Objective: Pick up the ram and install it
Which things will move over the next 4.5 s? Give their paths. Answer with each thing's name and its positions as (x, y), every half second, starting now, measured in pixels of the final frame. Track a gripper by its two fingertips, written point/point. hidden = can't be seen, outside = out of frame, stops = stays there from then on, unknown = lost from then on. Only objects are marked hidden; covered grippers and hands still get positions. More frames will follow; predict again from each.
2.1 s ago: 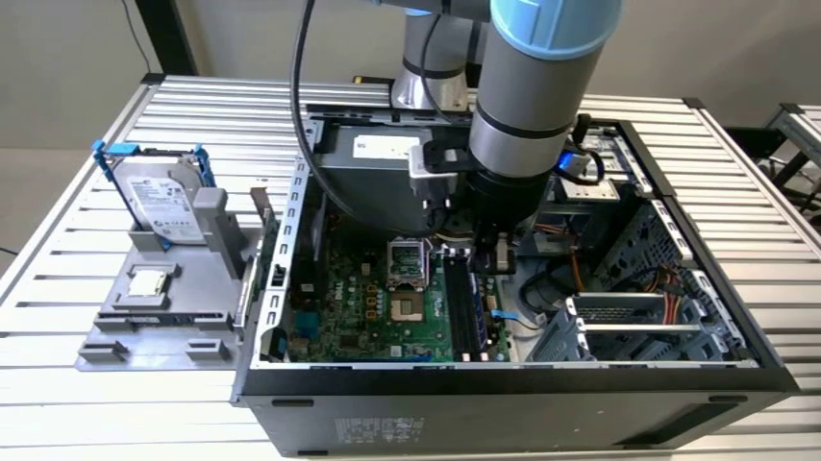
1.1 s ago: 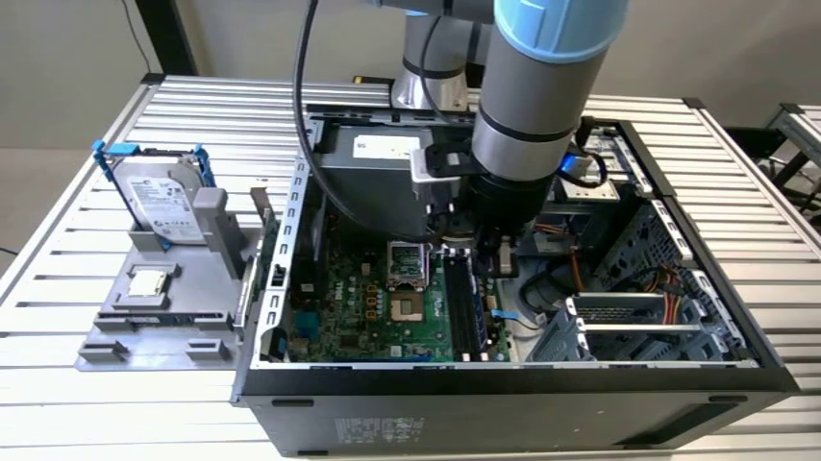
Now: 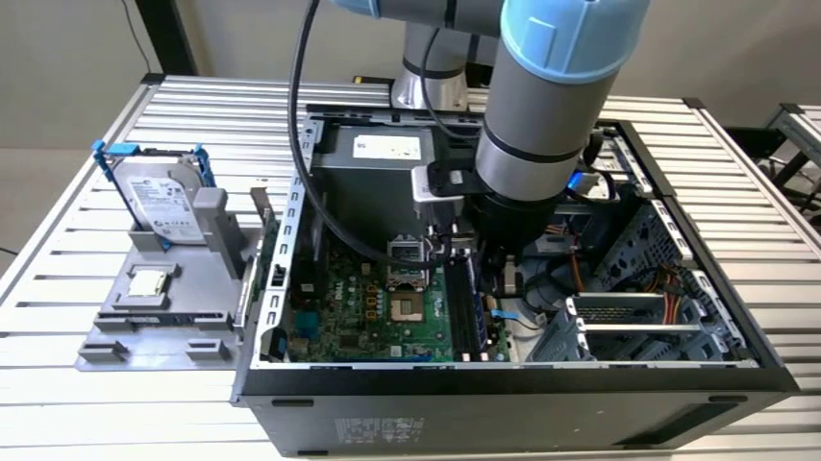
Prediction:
gripper: (483, 286)/(483, 286) (483, 286)/(483, 286) (482, 290)/(482, 290) (480, 294)/(480, 294) (479, 297)/(479, 297) (480, 294)/(480, 294) (484, 283)/(484, 283) (489, 272)/(489, 272) (493, 260)/(493, 260) (496, 252)/(496, 252)

